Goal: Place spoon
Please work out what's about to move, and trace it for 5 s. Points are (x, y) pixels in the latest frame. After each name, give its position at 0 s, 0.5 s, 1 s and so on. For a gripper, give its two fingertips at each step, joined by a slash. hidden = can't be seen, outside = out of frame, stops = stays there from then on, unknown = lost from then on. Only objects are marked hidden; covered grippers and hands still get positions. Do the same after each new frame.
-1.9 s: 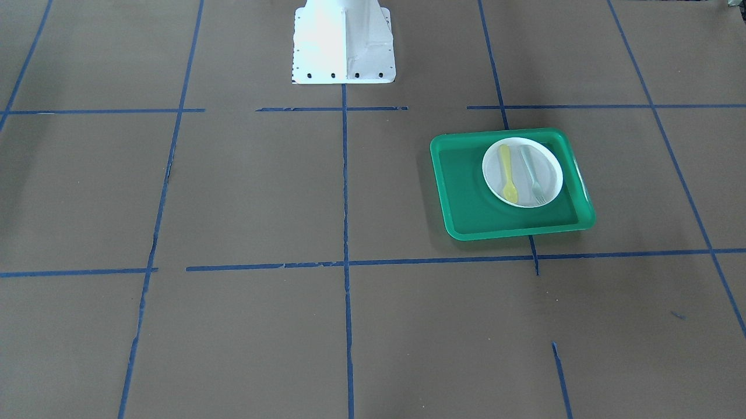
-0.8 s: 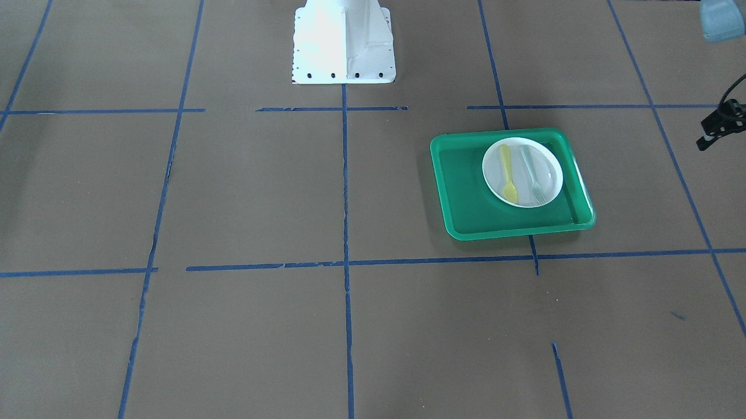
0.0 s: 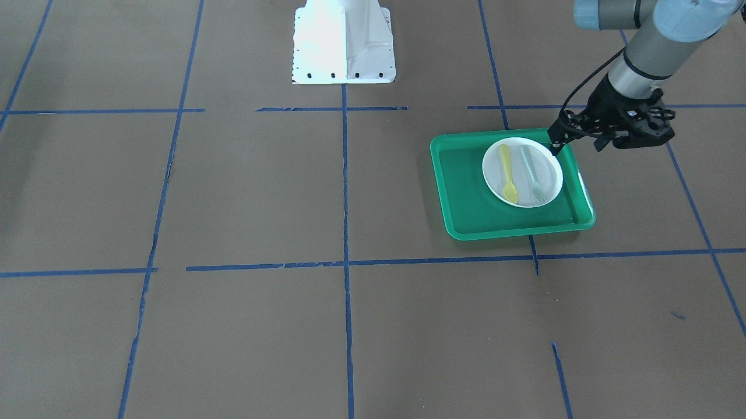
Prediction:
yellow plastic spoon: (508, 176) (508, 176) (508, 176) (508, 176) (508, 176) (509, 176) (510, 175) (512, 173) (514, 171) (493, 174) (470, 180)
robot's left gripper: (583, 154)/(541, 159) (545, 175)/(507, 179) (530, 176)/(499, 179) (524, 180)/(499, 182) (521, 181)/(498, 182) (517, 181)/(499, 182) (512, 180)/(507, 181) (521, 172)/(515, 172) (524, 168)/(517, 168) (484, 177)/(478, 178) (472, 184)/(466, 185)

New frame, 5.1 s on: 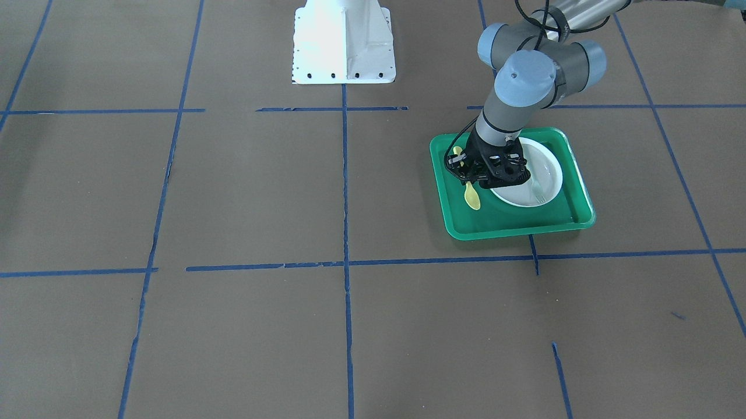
robot's left gripper: (469, 184)/(463, 185) (462, 184)/(456, 185) (472, 181)/(448, 182) (516, 168)/(470, 168) (606, 168)/(553, 160) (743, 180)/(687, 169) outside outside outside stops

